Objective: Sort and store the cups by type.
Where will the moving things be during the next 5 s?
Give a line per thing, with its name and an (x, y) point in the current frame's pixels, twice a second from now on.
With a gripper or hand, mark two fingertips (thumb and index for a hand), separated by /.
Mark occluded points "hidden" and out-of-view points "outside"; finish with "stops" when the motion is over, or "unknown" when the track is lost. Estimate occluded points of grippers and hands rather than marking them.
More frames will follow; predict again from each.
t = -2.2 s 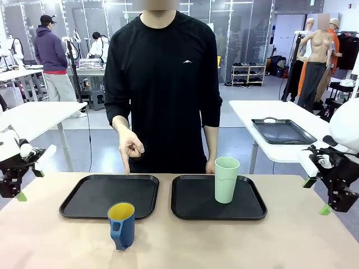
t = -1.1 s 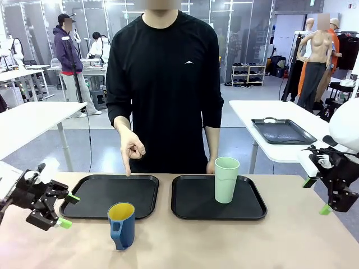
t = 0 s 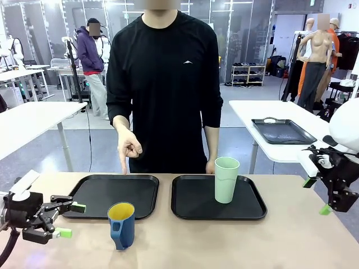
hand on the left: (140, 152)/(125, 174) (141, 153)/(125, 174) (141, 153)/(125, 174) (142, 154)/(127, 175) (142, 154)/(127, 176) (143, 155)/(128, 176) (144, 155)/(128, 176) (144, 154)/(128, 176) (143, 153)/(127, 174) (142, 152)/(127, 174) (144, 148)/(134, 166)
robot's left gripper: (72, 235)/(84, 210) (71, 235)/(84, 211) (77, 236)/(86, 213) (94, 235)/(101, 214) (102, 233)/(109, 212) (109, 234)/(116, 214) (115, 232)/(122, 212) (120, 232)/(127, 212) (124, 232)/(132, 212) (125, 235)/(134, 215) (130, 234)/(136, 221)

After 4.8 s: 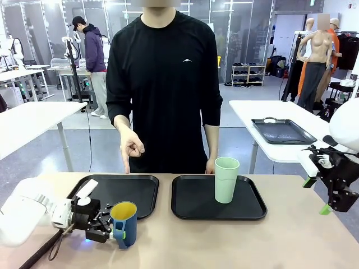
blue mug with yellow interior: (123, 225) (123, 228) (121, 225) (114, 214) (107, 205) (107, 203) (105, 190) (103, 171) (104, 171) (105, 174) (105, 178)
hand on the left: (142, 151)/(127, 173) (146, 143)/(144, 154) (136, 164)/(135, 172) (129, 176)/(127, 184) stops
robot's left gripper: (128, 234)/(136, 217) (127, 237)/(136, 220) (127, 236)/(135, 220) (118, 223)/(126, 207) (111, 213)/(119, 198) (111, 214)/(119, 198) (111, 198)/(116, 184) (108, 174)/(111, 163) (109, 174)/(113, 163) (110, 182)/(114, 171) (111, 189)/(115, 178)

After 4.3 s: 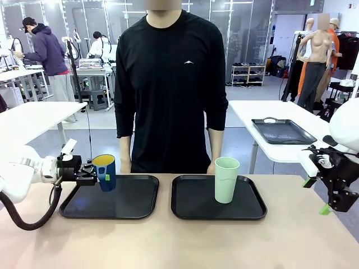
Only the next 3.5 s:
blue mug with yellow interior: (104, 173) (105, 177) (106, 180) (107, 184) stops
hand on the left: (128, 178)/(126, 186) (128, 178)/(127, 186) (129, 178)/(127, 186) (130, 179)/(128, 187) (133, 178)/(131, 185) (136, 176)/(135, 184) (140, 175)/(138, 183) (143, 174)/(141, 182)
hand on the right: (208, 179)/(211, 187) (208, 179)/(211, 187) (209, 179)/(212, 187) (209, 179)/(213, 187) (214, 179)/(217, 187) (218, 179)/(222, 187) (223, 179)/(226, 187) (226, 179)/(229, 187)
robot's left gripper: (110, 178)/(113, 167) (111, 187)/(115, 177) (111, 189)/(115, 178) (108, 192)/(113, 179) (103, 191)/(108, 178) (91, 190)/(96, 176) (78, 186)/(83, 172) (78, 188)/(83, 174)

